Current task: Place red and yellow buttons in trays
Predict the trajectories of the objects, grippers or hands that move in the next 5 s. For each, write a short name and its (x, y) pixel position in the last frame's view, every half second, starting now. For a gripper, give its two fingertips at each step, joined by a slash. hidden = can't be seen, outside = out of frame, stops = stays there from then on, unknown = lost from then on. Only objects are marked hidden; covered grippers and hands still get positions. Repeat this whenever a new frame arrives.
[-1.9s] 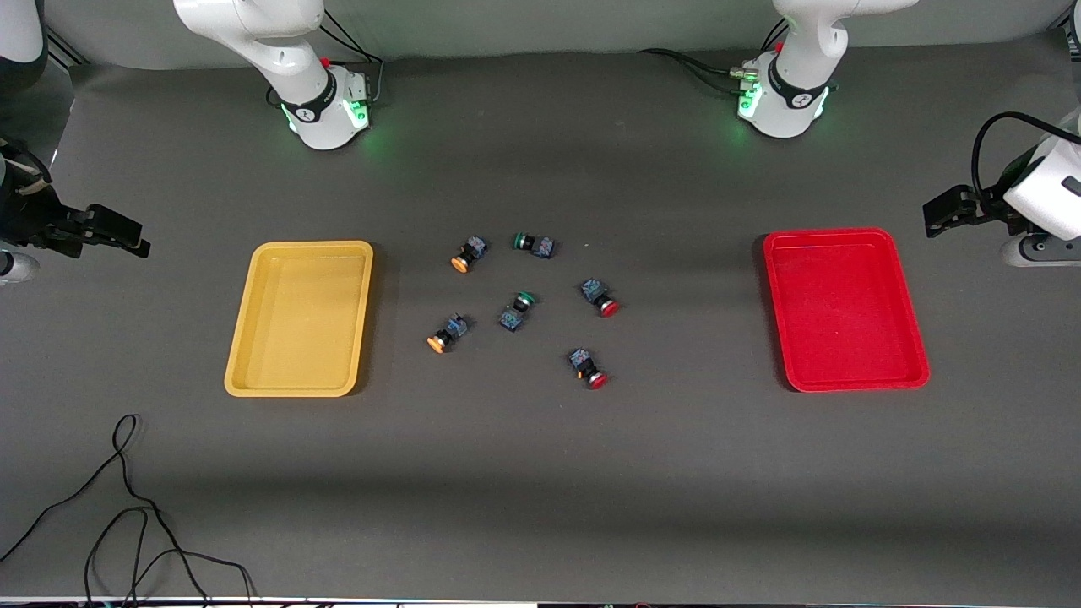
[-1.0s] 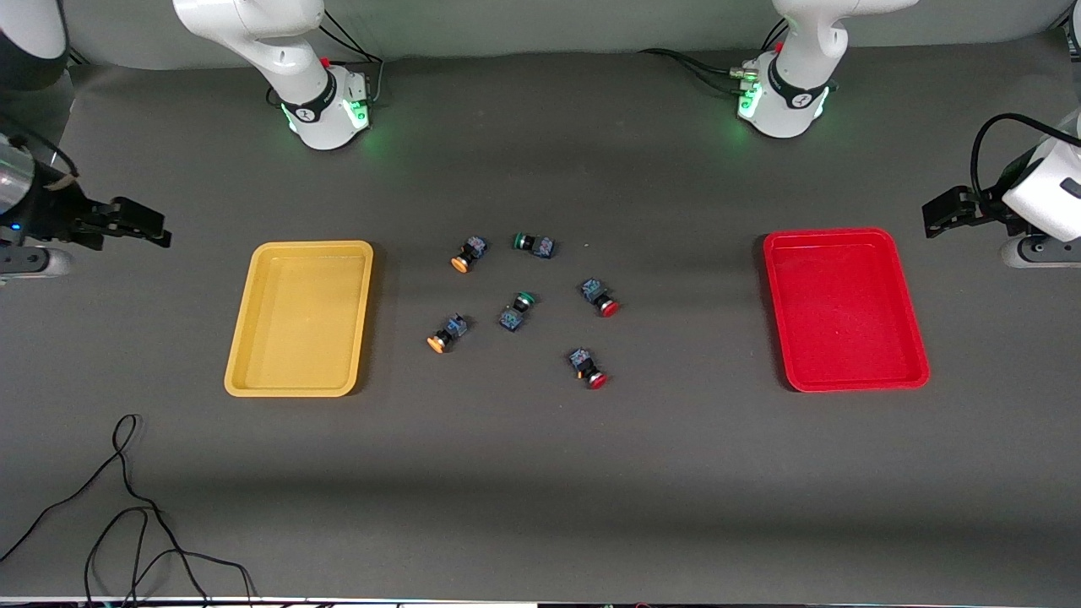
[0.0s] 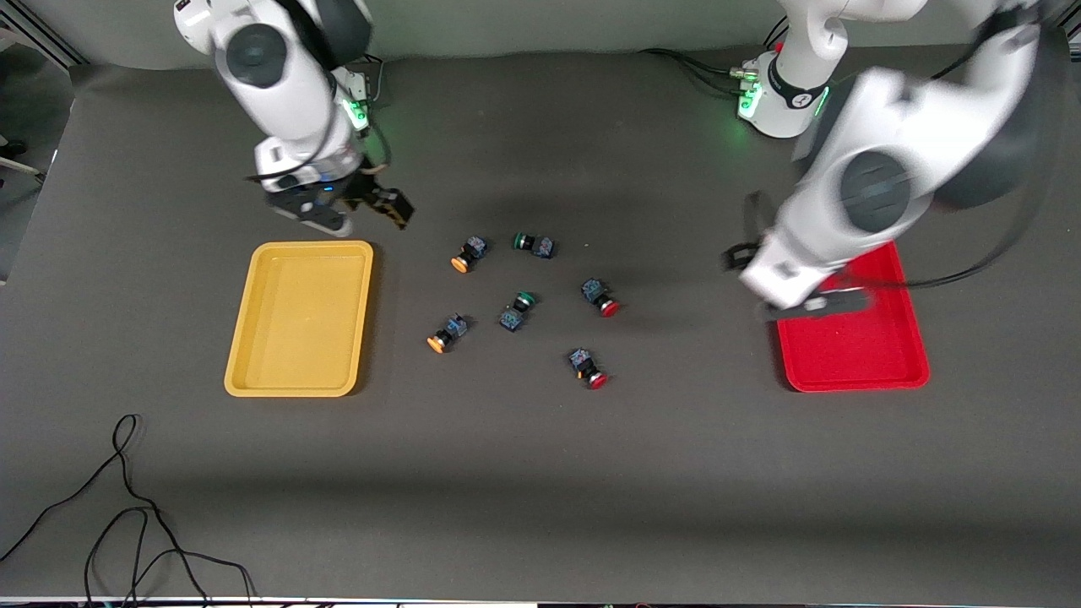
yellow push button: (468, 253) (468, 253) (468, 253) (468, 253) (466, 253) (458, 252) (359, 279) (274, 304) (265, 313) (272, 321) (280, 324)
red push button: (600, 297) (600, 297) hidden hidden hidden (632, 282) (738, 283) (827, 283) (813, 276) hidden hidden
robot's left gripper: (745, 265)/(806, 257) (619, 323)/(659, 299) (583, 328)/(616, 303) (585, 321)/(617, 297) (602, 302)/(615, 292) (639, 294)/(652, 286) (776, 300)/(793, 295) (823, 291)/(839, 288) (806, 280)/(828, 276) (789, 284)/(840, 276) (659, 326)/(704, 305)
robot's right gripper: (356, 208)/(401, 226) (422, 198)/(461, 222) (435, 217)/(469, 238) (447, 241)/(478, 261) (460, 250)/(476, 261) (451, 242)/(468, 253) (375, 263)/(399, 267) (254, 304)/(279, 306) (241, 318)/(263, 319) (262, 321)/(283, 321) (236, 331)/(280, 330)

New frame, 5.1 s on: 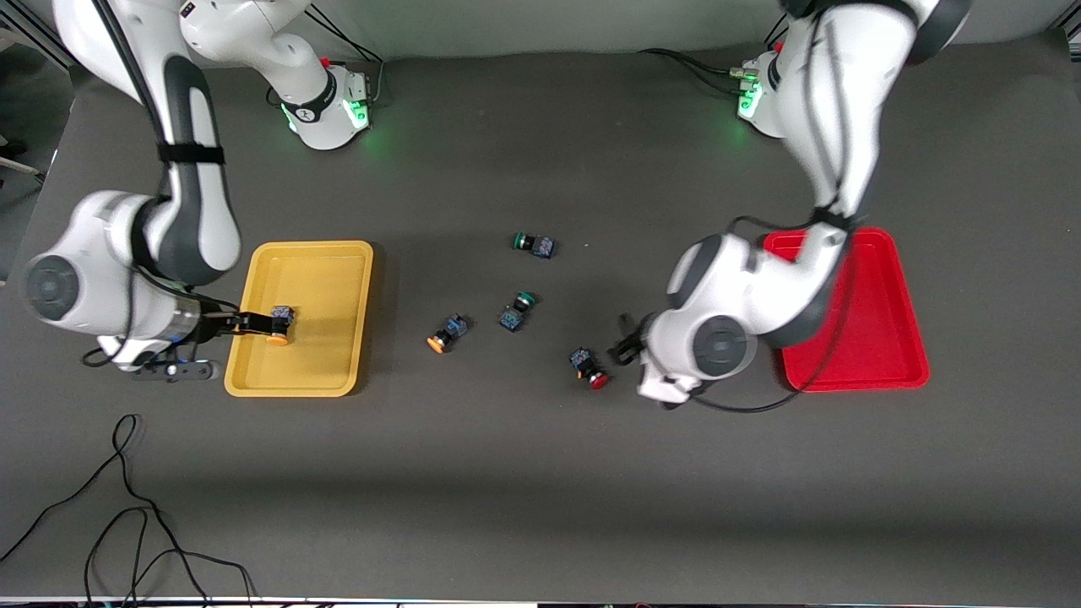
yellow push button: (448, 333) (448, 333) (448, 333) (448, 333) (447, 333) (445, 333) (413, 328) (309, 317) (284, 314) (311, 317) (323, 321)
red push button: (586, 367) (586, 367) (586, 367) (586, 367) hidden (761, 318) (852, 313) (861, 320) stops
robot's left gripper: (624, 345)/(665, 319) (574, 371)/(606, 340) (575, 374)/(604, 345) (582, 367)/(595, 354) (621, 348)/(638, 336) (765, 313)/(787, 307) (847, 312)/(868, 311) (851, 317)/(882, 316) (883, 314)/(940, 312) (899, 272)/(967, 270) (917, 254)/(990, 252)
robot's right gripper: (221, 331)/(268, 330) (271, 323)/(321, 332) (404, 315)/(447, 336) (421, 321)/(455, 345) (435, 318)/(466, 341) (449, 328)/(460, 336) (430, 314)/(444, 322) (305, 320)/(324, 320) (278, 318)/(294, 316) (316, 319)/(330, 317) (298, 330)/(335, 325)

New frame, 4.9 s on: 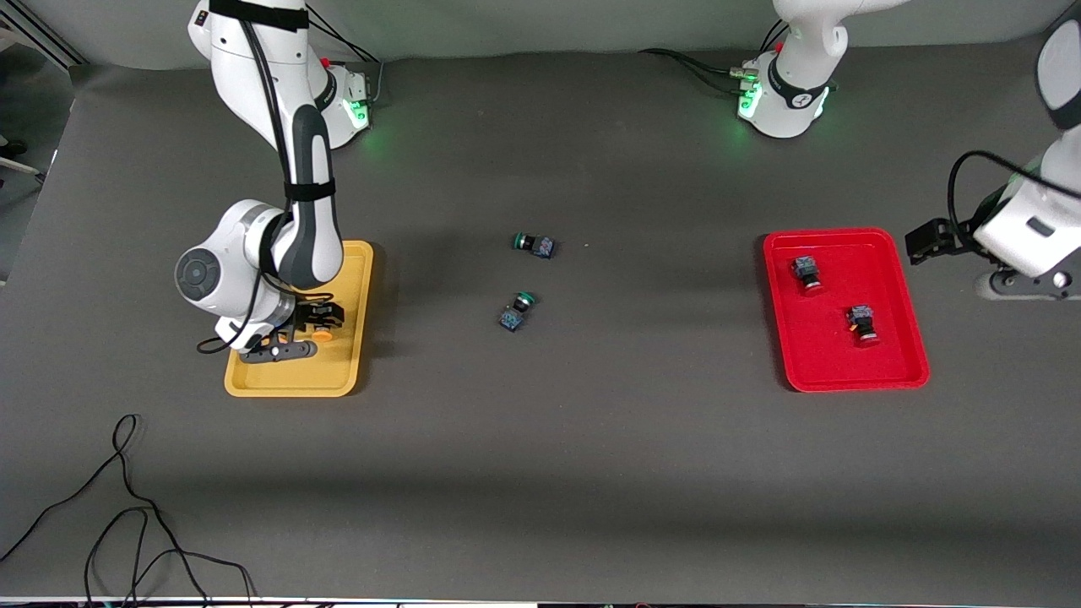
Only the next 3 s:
robot's right gripper: (303, 327)/(336, 323) (260, 332)/(309, 327) (226, 310)/(283, 310) (139, 288)/(195, 290) (114, 260)/(171, 261) (108, 258)/(164, 260) (104, 255)/(161, 257)

